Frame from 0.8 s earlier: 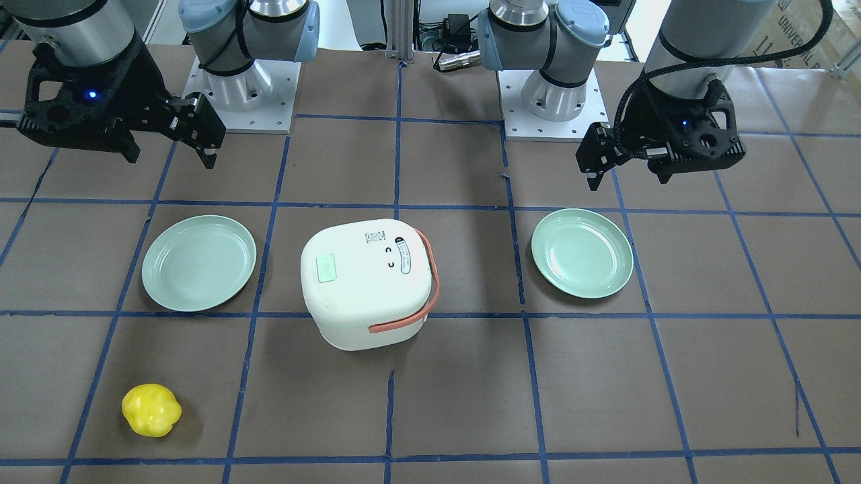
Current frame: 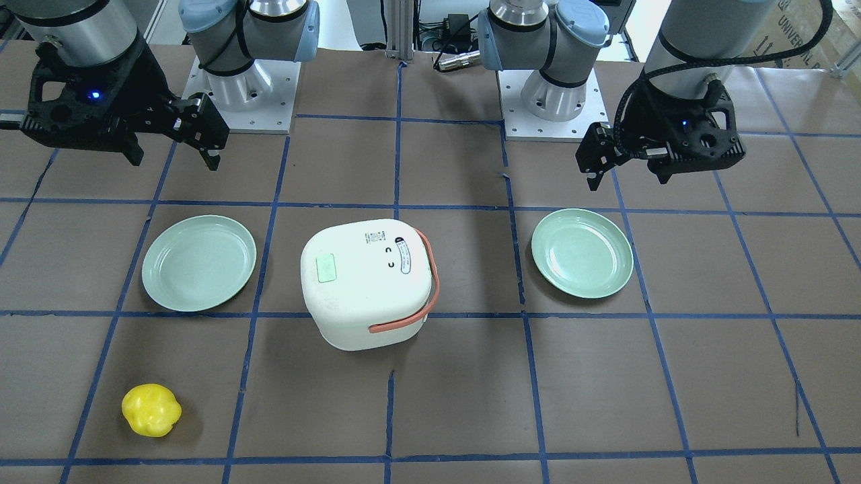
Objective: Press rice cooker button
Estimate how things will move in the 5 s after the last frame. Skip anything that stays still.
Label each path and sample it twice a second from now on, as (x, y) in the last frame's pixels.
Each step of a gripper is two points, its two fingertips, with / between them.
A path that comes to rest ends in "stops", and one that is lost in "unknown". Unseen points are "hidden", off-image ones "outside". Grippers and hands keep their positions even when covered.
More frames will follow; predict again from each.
robot's right gripper: (214, 165)/(143, 160) (263, 175)/(193, 172) (318, 216)/(291, 216) (323, 256)/(321, 256) (324, 269)/(322, 269) (325, 280)/(323, 280) (325, 280)/(323, 280) (324, 279)/(322, 279) (325, 274)/(323, 274) (327, 273)/(325, 273) (325, 259)/(321, 259)

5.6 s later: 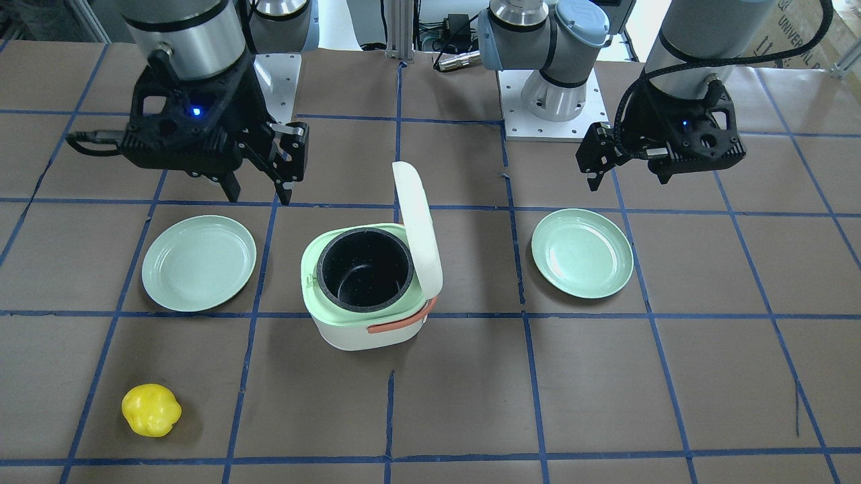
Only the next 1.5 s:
robot's right gripper: (280, 200)/(244, 198) (236, 170)/(157, 167) (216, 168)/(138, 167) (220, 169)/(144, 169)

